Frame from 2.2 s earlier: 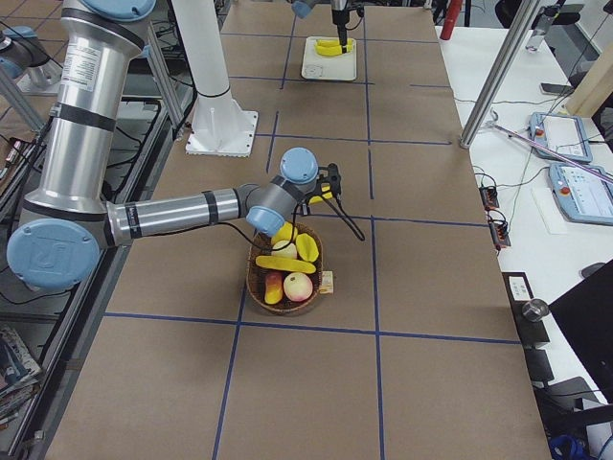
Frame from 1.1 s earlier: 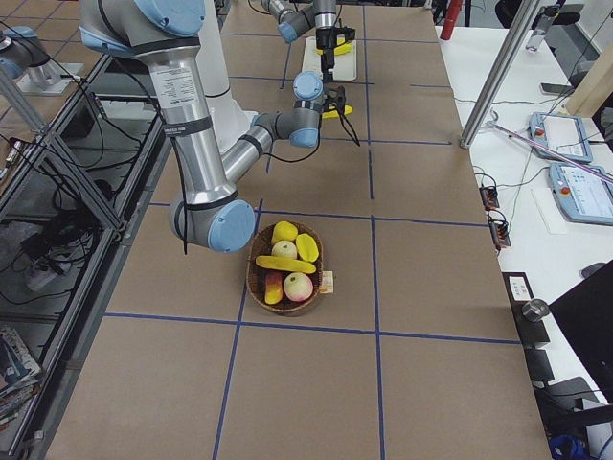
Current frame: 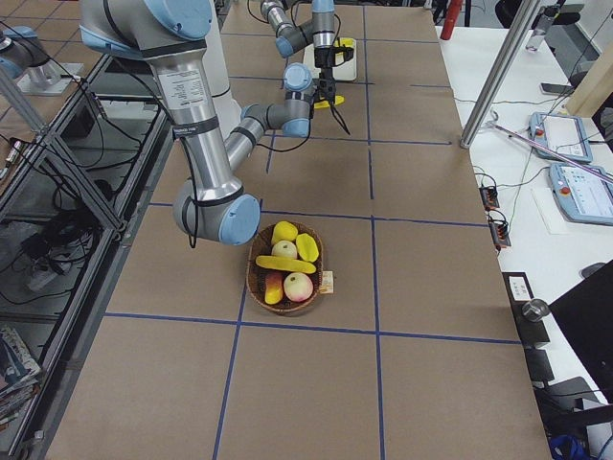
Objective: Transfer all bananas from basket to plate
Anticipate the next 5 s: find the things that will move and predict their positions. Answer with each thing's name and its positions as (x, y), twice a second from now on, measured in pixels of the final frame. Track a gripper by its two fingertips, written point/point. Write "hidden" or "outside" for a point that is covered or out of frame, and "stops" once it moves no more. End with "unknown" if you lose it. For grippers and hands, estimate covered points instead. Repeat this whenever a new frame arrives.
curved yellow banana: (329, 103) (328, 102) (328, 100) (334, 93) (340, 85) (344, 76) (339, 64) (333, 52) (333, 55) stops
robot's left gripper: (324, 103)/(328, 102) (325, 106)/(328, 105) (325, 108)/(327, 108) (325, 108)/(327, 108) (335, 101)/(337, 102) (347, 75)/(350, 77) (339, 63)/(340, 66) (336, 59)/(337, 63) (336, 60)/(337, 64) (338, 52)/(342, 63) (342, 47)/(347, 57)
robot's right gripper: (312, 101)/(312, 111) (310, 99)/(311, 109) (310, 99)/(310, 110) (309, 90)/(310, 114) (309, 87)/(310, 111) (306, 93)/(307, 117) (307, 95)/(308, 120) (307, 95)/(308, 120) (308, 96)/(308, 120) (312, 114)/(312, 138) (307, 151)/(307, 176)

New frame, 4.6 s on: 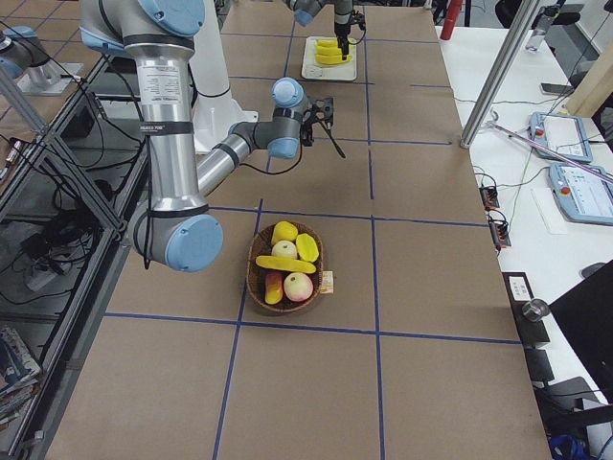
long yellow banana: (285, 264) (285, 264) (285, 264) (285, 264) (285, 264) (285, 264) (286, 263) (287, 261) (288, 258) (298, 243) (330, 199)
robot's right gripper: (311, 123)/(311, 147) (306, 162)/(305, 187) (296, 208)/(292, 235) (291, 233)/(285, 261) (283, 240)/(276, 268) (279, 244)/(272, 271) (276, 249)/(269, 276) (275, 254)/(270, 275) (273, 256)/(270, 268) (278, 243)/(275, 254) (306, 200)/(305, 212)

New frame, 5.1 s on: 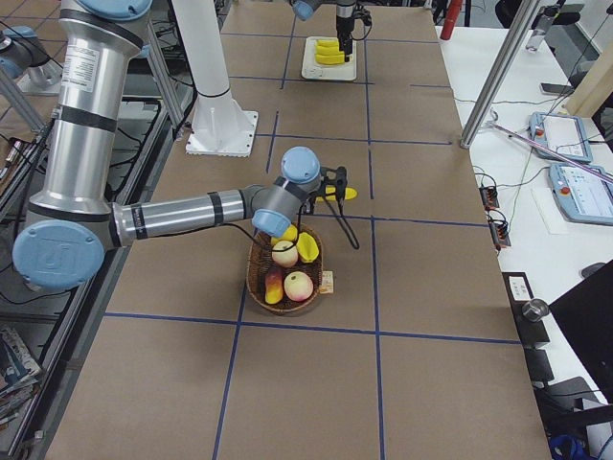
long yellow banana: (333, 195) (346, 141) (345, 114) (341, 102) (338, 95) (338, 93) (337, 92) (336, 92) (336, 94) (340, 91) (342, 80)
robot's left gripper: (340, 54)/(345, 64) (341, 59)/(345, 68) (349, 71)/(352, 76) (349, 83)/(354, 83) (342, 89)/(348, 87) (337, 92)/(344, 90) (336, 96)/(342, 94) (338, 98)/(341, 98) (338, 99)/(340, 98) (341, 96)/(344, 95) (350, 80)/(353, 81)
robot's right gripper: (310, 193)/(310, 206) (332, 140)/(333, 151) (329, 112)/(330, 121) (321, 100)/(322, 110) (320, 97)/(321, 106) (320, 94)/(321, 104) (320, 94)/(321, 103) (320, 93)/(321, 102) (319, 82)/(320, 104) (319, 78)/(320, 101) (325, 83)/(326, 106)

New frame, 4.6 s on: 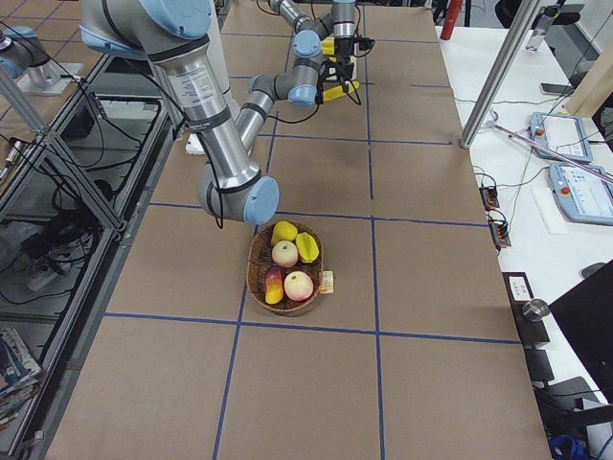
long yellow banana: (341, 90) (343, 76) (344, 63) (342, 61) (338, 64) (335, 66) stops
robot's left gripper: (343, 92)/(346, 93) (351, 76)/(354, 77) (346, 63)/(349, 65) (340, 63)/(342, 65) (336, 62)/(341, 68) (338, 51)/(343, 57) (355, 22)/(356, 28) outside/(360, 5) outside outside outside
robot's right gripper: (320, 78)/(322, 101) (326, 85)/(327, 108) (330, 91)/(331, 114) (331, 92)/(331, 115) (333, 94)/(333, 117) (343, 106)/(342, 129) (358, 139)/(361, 159) (370, 188)/(381, 208) (372, 230)/(382, 259) (357, 257)/(363, 290) (348, 284)/(351, 320)

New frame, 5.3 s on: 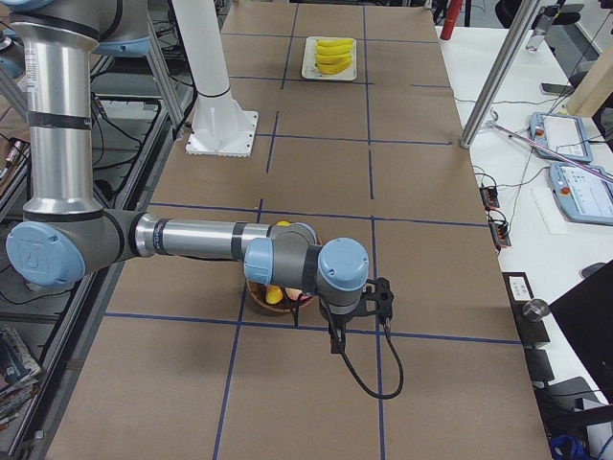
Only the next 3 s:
robot's right gripper: (335, 305)/(337, 342) (322, 315)/(321, 352) stops

